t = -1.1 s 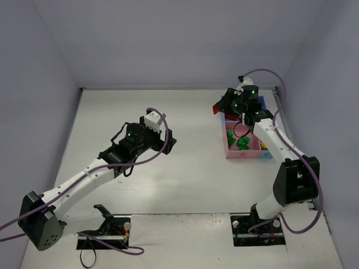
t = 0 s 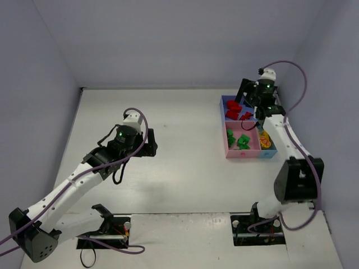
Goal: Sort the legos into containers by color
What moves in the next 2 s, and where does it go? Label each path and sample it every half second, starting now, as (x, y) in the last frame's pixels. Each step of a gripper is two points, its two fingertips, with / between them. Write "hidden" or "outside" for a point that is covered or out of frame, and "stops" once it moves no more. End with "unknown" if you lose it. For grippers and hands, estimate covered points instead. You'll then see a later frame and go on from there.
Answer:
robot's left gripper: (136, 144)/(156, 145) (127, 134)/(148, 135) (115, 139)/(137, 138) (108, 149)/(130, 146) (108, 152)/(129, 148)
robot's right gripper: (238, 95)/(256, 100) (251, 112)/(275, 117) (254, 136)/(280, 138) (250, 139)/(274, 140) (254, 139)/(279, 141)

